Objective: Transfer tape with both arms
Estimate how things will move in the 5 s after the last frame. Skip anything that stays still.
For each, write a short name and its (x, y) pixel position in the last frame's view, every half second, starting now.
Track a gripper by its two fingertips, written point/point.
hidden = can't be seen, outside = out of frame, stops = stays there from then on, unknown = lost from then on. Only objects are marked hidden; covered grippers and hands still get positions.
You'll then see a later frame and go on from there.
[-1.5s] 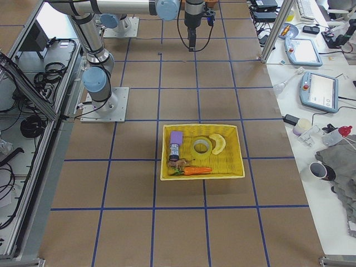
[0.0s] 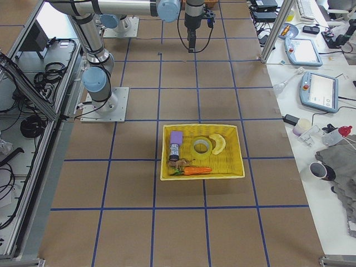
yellow tape roll: (201, 147) (201, 147) (201, 147) (201, 147) (201, 147) (201, 147) (201, 147) (202, 146) (202, 143) (203, 141) (204, 101)
robot's right gripper: (189, 41)/(190, 52) (188, 37)/(189, 48) (187, 36)/(189, 47) (193, 50)/(193, 62) (204, 85)/(201, 99) (211, 119)/(207, 133) (207, 131)/(203, 144) (204, 136)/(201, 147) (203, 141)/(202, 146) (206, 132)/(205, 135) (209, 92)/(208, 95)

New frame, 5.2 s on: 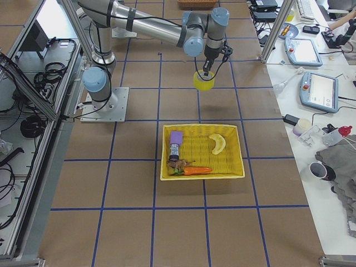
yellow tape roll: (204, 81) (194, 70) (185, 59) (181, 57) (180, 58) (180, 58) (180, 58) (180, 58) (182, 57) (190, 50) hidden
robot's left gripper: outside outside outside outside outside/(183, 3) (173, 18)/(180, 24) (174, 38)/(184, 42) (176, 50)/(185, 54) (176, 54)/(182, 57) (184, 46)/(186, 47) (194, 9)/(195, 10)
robot's right gripper: (208, 74)/(206, 77) (197, 55)/(196, 56) (187, 49)/(185, 51) (184, 53)/(183, 54) (189, 44)/(182, 50) (199, 45)/(193, 54) (200, 47)/(197, 57) (197, 44)/(196, 54) (197, 35)/(196, 46) (191, 32)/(193, 43) (189, 38)/(191, 49)

